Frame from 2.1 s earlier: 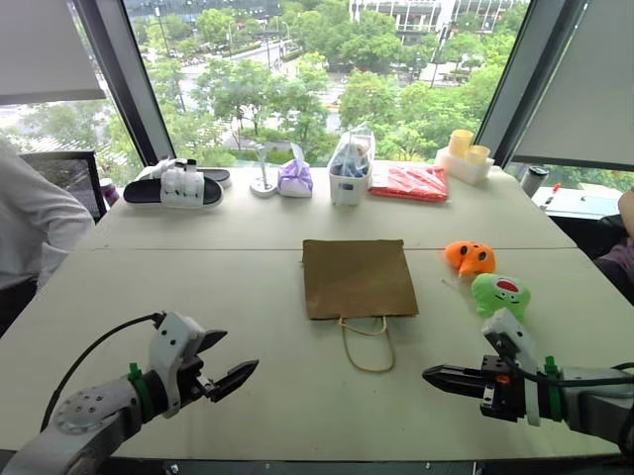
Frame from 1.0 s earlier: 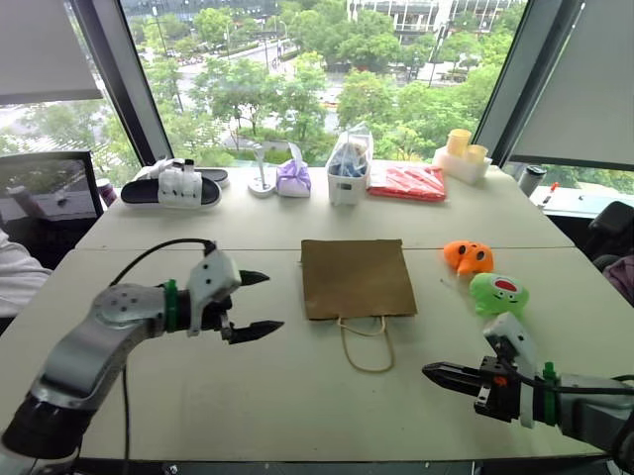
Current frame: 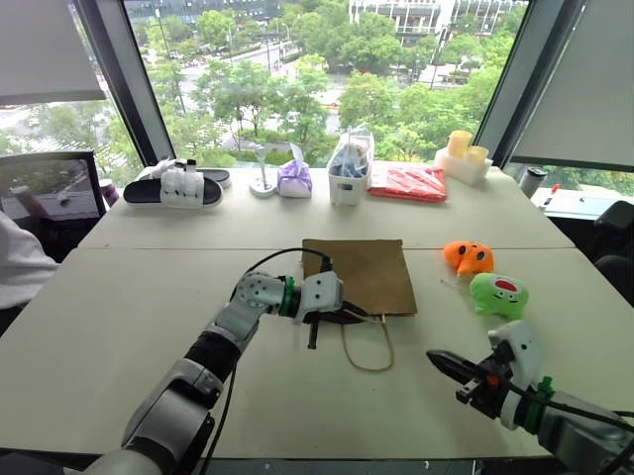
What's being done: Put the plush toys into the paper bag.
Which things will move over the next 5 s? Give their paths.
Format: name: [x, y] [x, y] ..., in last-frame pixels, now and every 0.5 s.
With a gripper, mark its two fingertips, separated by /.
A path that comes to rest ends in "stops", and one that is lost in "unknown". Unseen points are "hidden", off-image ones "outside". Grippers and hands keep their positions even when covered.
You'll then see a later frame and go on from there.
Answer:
brown paper bag: [359, 280] [359, 276] [360, 271] [360, 271] [349, 282] [346, 286] [348, 283] [342, 282] [342, 284] [345, 280] [345, 278]
green plush toy: [500, 296] [497, 294] [492, 292] [486, 290] [479, 287] [479, 287] [479, 287] [483, 288] [483, 288] [485, 288] [466, 268]
orange plush toy: [470, 257] [466, 256] [461, 254] [455, 253] [449, 251] [449, 251] [449, 251] [454, 252] [454, 252] [454, 252] hidden
left gripper: [369, 315]/[366, 320] [377, 291]/[375, 295] [384, 269]/[383, 273] [388, 253]/[387, 256] [401, 238]/[401, 242] [417, 234]/[417, 238] [429, 237]/[428, 240] [393, 224]/[392, 228] [396, 228]/[395, 231] [396, 230]/[395, 234] [392, 225]/[392, 229]
right gripper: [426, 353]/[429, 350] [414, 323]/[417, 321] [384, 307]/[387, 304] [363, 292]/[367, 289] [347, 285]/[351, 282] [339, 283]/[344, 280] [339, 283]/[346, 279] [348, 299]/[352, 296] [442, 255]/[477, 255] [466, 271]/[493, 269] [458, 261]/[471, 255]

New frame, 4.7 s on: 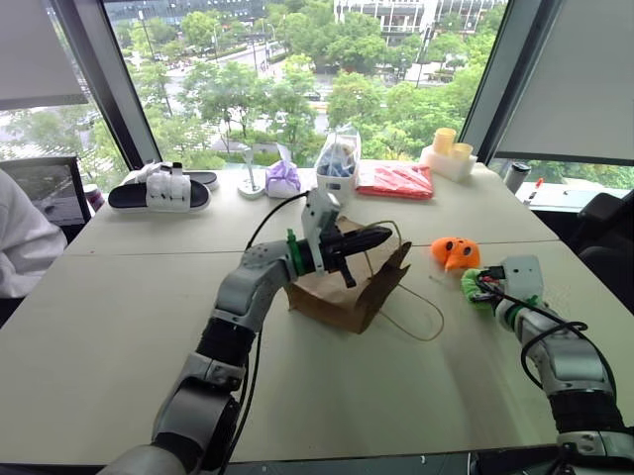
brown paper bag: [346, 278] [345, 278] [347, 283] [349, 288] stops
green plush toy: [485, 288] [453, 255] hidden hidden hidden hidden hidden hidden hidden hidden hidden
orange plush toy: [454, 252] hidden hidden [454, 252] [454, 252] [454, 252] [455, 251] [474, 204] [435, 263] [416, 271] [397, 279]
left gripper: [391, 231]/[391, 235] [393, 221]/[392, 225] [399, 217]/[398, 221] [401, 211]/[400, 215] [393, 212]/[392, 216] [398, 215]/[397, 219] [392, 218]/[391, 221] [394, 215]/[393, 218] [399, 209]/[398, 213] [400, 207]/[399, 210] [401, 205]/[400, 208]
right gripper: [472, 282]/[489, 274] [449, 247]/[459, 241] [400, 269]/[407, 261] [360, 289]/[369, 273] [390, 287]/[413, 265] [446, 236]/[473, 236] [446, 251]/[458, 241] [474, 212]/[481, 208] [441, 268]/[447, 263] [417, 274]/[425, 261] [393, 280]/[404, 260]

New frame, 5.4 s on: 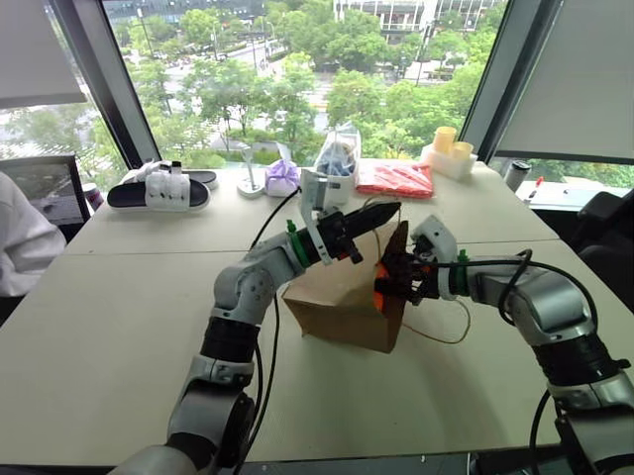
brown paper bag: [350, 291] [357, 288] [362, 287] [370, 280] [387, 273] [396, 276] [394, 275] [399, 276] [407, 278] stops
orange plush toy: [381, 285] [383, 282] [384, 280] [386, 275] [394, 266] [401, 266] [398, 264] [402, 265] [407, 265] hidden hidden
left gripper: [401, 203]/[400, 206] [398, 197]/[398, 200] [398, 195]/[398, 198] [396, 186]/[396, 189] [385, 183]/[385, 186] [352, 203]/[357, 206] [312, 217]/[330, 220] [330, 258]/[350, 280] [367, 274]/[390, 310] [369, 269]/[386, 297] [363, 259]/[372, 275]
right gripper: [374, 285]/[386, 258] [417, 290]/[437, 276] [456, 301]/[480, 299] [463, 282]/[467, 281] [472, 233]/[474, 231] [456, 237]/[459, 236] [447, 267]/[450, 266] [398, 297]/[401, 295] [389, 293]/[391, 291] [393, 299]/[396, 297] [401, 308]/[404, 306]

